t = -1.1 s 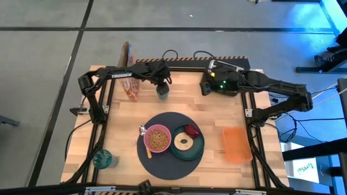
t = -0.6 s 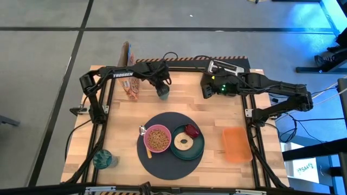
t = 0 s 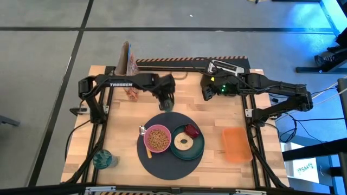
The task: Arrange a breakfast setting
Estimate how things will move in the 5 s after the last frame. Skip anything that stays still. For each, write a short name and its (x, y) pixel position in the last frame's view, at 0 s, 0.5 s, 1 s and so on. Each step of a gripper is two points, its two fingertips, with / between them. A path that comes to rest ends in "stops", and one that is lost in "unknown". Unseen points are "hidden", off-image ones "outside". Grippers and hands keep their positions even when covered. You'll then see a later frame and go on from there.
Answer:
small green cup: (168, 105) (169, 118) (172, 114) (166, 116) stops
robot's left gripper: (168, 97)/(168, 97) (170, 112)/(170, 112) (174, 106)/(174, 106) (164, 110)/(165, 110) (166, 107)/(166, 110) (177, 89)/(178, 93) (161, 104)/(161, 105) (152, 110)/(152, 110) (146, 110)/(146, 110) (141, 110)/(141, 110) (139, 111)/(139, 111)
robot's right gripper: (203, 88)/(208, 85) (203, 90)/(208, 87) (204, 88)/(209, 85) (205, 89)/(209, 86) (208, 87)/(213, 83) (223, 83)/(223, 81) (224, 104)/(224, 104) (220, 108)/(220, 108) (221, 109)/(221, 109) stops

